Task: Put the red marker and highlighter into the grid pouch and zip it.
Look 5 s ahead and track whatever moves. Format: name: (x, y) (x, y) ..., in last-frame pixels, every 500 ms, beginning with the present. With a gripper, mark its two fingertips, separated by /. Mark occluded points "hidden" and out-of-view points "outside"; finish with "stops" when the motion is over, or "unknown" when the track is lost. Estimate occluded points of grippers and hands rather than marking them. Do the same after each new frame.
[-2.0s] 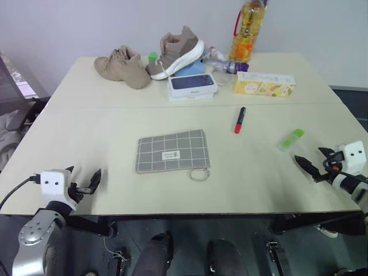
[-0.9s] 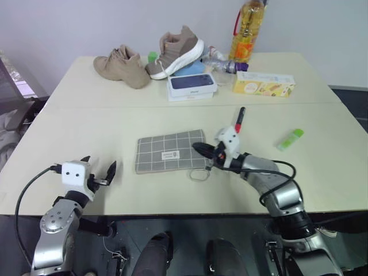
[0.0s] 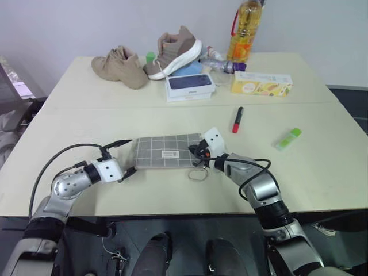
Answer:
grey grid zipper pouch: (170, 151) (171, 151) (172, 145) (174, 131) (178, 132) (180, 132) (178, 129) (175, 125) (175, 124) (174, 120) (177, 120)
red and black marker: (238, 120) (240, 120) (238, 120) (237, 120) (239, 120) (239, 120) (239, 120) (239, 120) (239, 120) (231, 108) (214, 120)
left gripper: (132, 140)/(137, 168) (149, 152)/(146, 158) (150, 149)/(149, 153) (153, 144)/(154, 148) (156, 144)/(157, 148) (159, 143)/(160, 147) (159, 141)/(161, 144) (156, 137)/(158, 141) (158, 137)/(160, 140) (154, 134)/(157, 137) (156, 133)/(159, 137)
right gripper: (188, 148)/(190, 145) (190, 148)/(192, 145) (196, 146)/(202, 141) (212, 140)/(227, 129) (205, 136)/(218, 131) (196, 140)/(200, 137) (201, 137)/(209, 134) (217, 130)/(230, 124) (235, 124)/(241, 122) (233, 114)/(237, 111) (219, 127)/(223, 122)

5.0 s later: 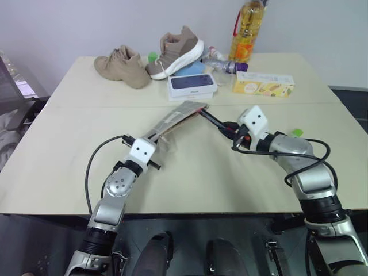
grey grid zipper pouch: (177, 120) (184, 128) (190, 136) (194, 138) (195, 133) (196, 133) (191, 127) (198, 132) (206, 140) (210, 136) (208, 116)
green highlighter: (289, 139) (289, 139) (289, 139) hidden (289, 139) (287, 135) (231, 129) (228, 135) (220, 145) (210, 139) (205, 119)
left gripper: (156, 133)/(159, 137) (162, 139)/(165, 143) (168, 145)/(170, 149) (173, 147)/(174, 151) (177, 145)/(178, 150) (177, 145)/(178, 150) (172, 137)/(174, 141) (177, 141)/(179, 146) (184, 146)/(185, 151) (185, 141)/(187, 145) (179, 127)/(182, 130)
right gripper: (219, 127)/(223, 122) (219, 134)/(224, 123) (219, 141)/(226, 123) (236, 132)/(250, 113) (277, 136)/(293, 136) (283, 138)/(290, 137) (227, 135)/(233, 126) (227, 141)/(231, 131) (222, 151)/(224, 139) (215, 152)/(223, 131) (201, 141)/(216, 117)

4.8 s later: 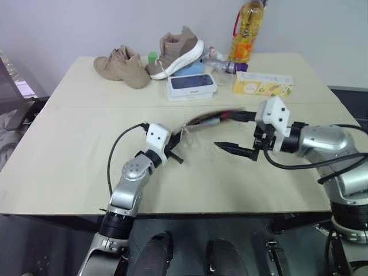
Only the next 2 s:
grey grid zipper pouch: (209, 120) (206, 110) (205, 110) (200, 121) (193, 134)
red and black marker: (214, 117) (214, 106) (214, 106) hidden hidden
green highlighter: (206, 122) (204, 113) hidden hidden hidden
left gripper: (179, 129)/(182, 132) (180, 125)/(183, 128) (181, 124)/(183, 127) (165, 132)/(173, 137) (145, 142)/(160, 150)
right gripper: (214, 143)/(228, 115) (183, 137)/(199, 120) (199, 126)/(204, 121) (217, 133)/(225, 126) (237, 145)/(250, 133)

